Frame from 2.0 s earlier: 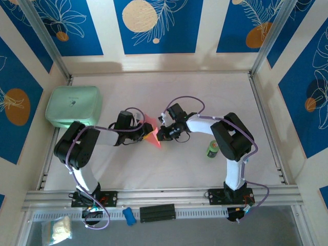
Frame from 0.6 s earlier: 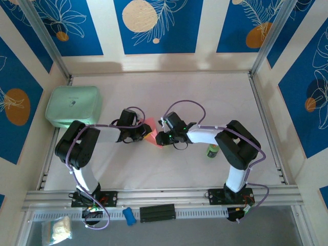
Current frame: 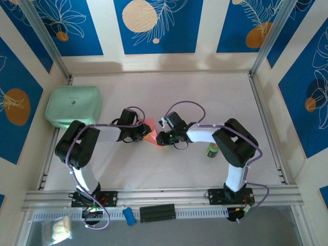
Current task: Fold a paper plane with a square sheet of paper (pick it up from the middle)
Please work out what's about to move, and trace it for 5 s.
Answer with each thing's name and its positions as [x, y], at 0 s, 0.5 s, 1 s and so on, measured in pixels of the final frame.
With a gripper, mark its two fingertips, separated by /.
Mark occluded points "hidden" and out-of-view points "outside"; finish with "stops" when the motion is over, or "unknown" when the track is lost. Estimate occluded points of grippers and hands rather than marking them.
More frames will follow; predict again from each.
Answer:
robot's left gripper: [149, 134]/[151, 132] [148, 134]/[150, 133] [148, 134]/[151, 132] [147, 129]/[150, 126] [151, 128]/[153, 127] [153, 130]/[154, 129] [154, 130]/[156, 129] [155, 130]/[156, 129] [155, 131]/[156, 130] [155, 129]/[157, 128] [154, 128]/[155, 127]

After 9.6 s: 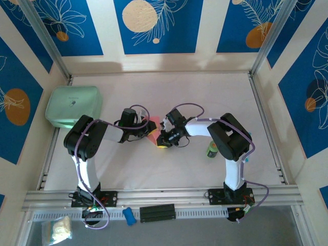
pink folded paper: [152, 130] [152, 130] [153, 131] [153, 133] [155, 136] stops
robot's left gripper: [156, 129]/[158, 128] [156, 130]/[158, 128] [156, 129]/[158, 128] [155, 128]/[157, 126] [154, 127]/[156, 126] [155, 130]/[156, 129] [154, 130]/[156, 128] [155, 129]/[156, 128] [154, 129]/[157, 127] [158, 131]/[160, 130] [159, 136]/[161, 136]
robot's right gripper: [158, 146]/[159, 146] [158, 144]/[159, 144] [158, 142]/[159, 142] [161, 144]/[161, 144] [166, 149]/[166, 149] [166, 149]/[167, 149] [166, 148]/[167, 148] [160, 142]/[161, 142] [163, 143]/[163, 143] stops

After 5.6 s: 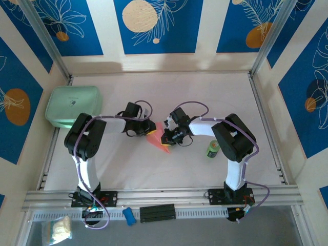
pink folded paper: [156, 136] [155, 135] [153, 133] [153, 133] [152, 133] [152, 133] [152, 133] [152, 133] [151, 133] [151, 129] [151, 121]
robot's left gripper: [154, 130]/[156, 129] [140, 119]/[142, 117] [150, 123]/[151, 122] [150, 129]/[152, 128] [149, 129]/[150, 128] [149, 129]/[150, 128] [149, 128]/[152, 126] [135, 125]/[142, 119] [133, 130]/[140, 124] [138, 126]/[144, 119] [150, 118]/[154, 113]
robot's right gripper: [164, 144]/[164, 144] [163, 143]/[163, 143] [159, 140]/[160, 140] [158, 138]/[158, 138] [158, 140]/[159, 140] [165, 148]/[165, 148] [167, 146]/[169, 146] [157, 128]/[161, 129] [154, 129]/[156, 129] [155, 120]/[155, 120] [155, 112]/[155, 112]

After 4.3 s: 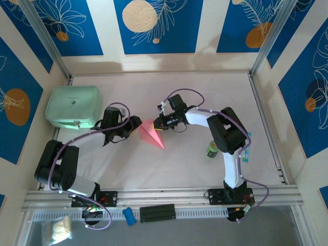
pink folded paper: [151, 133] [151, 125] [151, 116] [152, 113] [152, 113] [147, 111] [147, 113] [146, 116] [148, 122] [150, 128] [154, 127]
robot's left gripper: [135, 129]/[141, 123] [146, 121]/[151, 115] [152, 118]/[156, 114] [154, 114]/[155, 112] [155, 114]/[155, 114] [149, 112]/[150, 112] [134, 114]/[134, 114] [151, 121]/[151, 122] [151, 126]/[154, 128] [164, 132]/[169, 134] [157, 127]/[160, 127]
robot's right gripper: [154, 128]/[154, 128] [156, 113]/[156, 113] [156, 110]/[156, 110] [157, 109]/[157, 109] [158, 109]/[159, 110] [176, 103]/[183, 106] [200, 108]/[209, 111] [209, 110]/[218, 115] [210, 110]/[218, 115] [209, 111]/[218, 116] [205, 111]/[213, 116]

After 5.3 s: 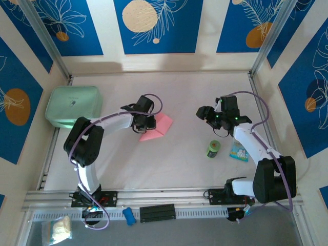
pink folded paper: [156, 127] [158, 127] [161, 129] [166, 132] [166, 132] [166, 132] [166, 130] [167, 129] [172, 129] [175, 130] [176, 131]
robot's left gripper: [151, 127]/[154, 126] [151, 129]/[153, 128] [157, 132]/[158, 132] [161, 134]/[162, 134] [161, 135]/[162, 134] [161, 135]/[162, 134] [160, 134]/[161, 134] [157, 131]/[162, 130] [162, 131]/[169, 137] [170, 133]/[174, 141] [172, 137]/[173, 140]
robot's right gripper: [199, 114]/[206, 119] [194, 117]/[201, 122] [180, 124]/[186, 129] [174, 136]/[178, 141] [172, 137]/[176, 140] [171, 136]/[174, 139] [170, 133]/[172, 135] [173, 132]/[173, 132] [181, 131]/[181, 131] stops

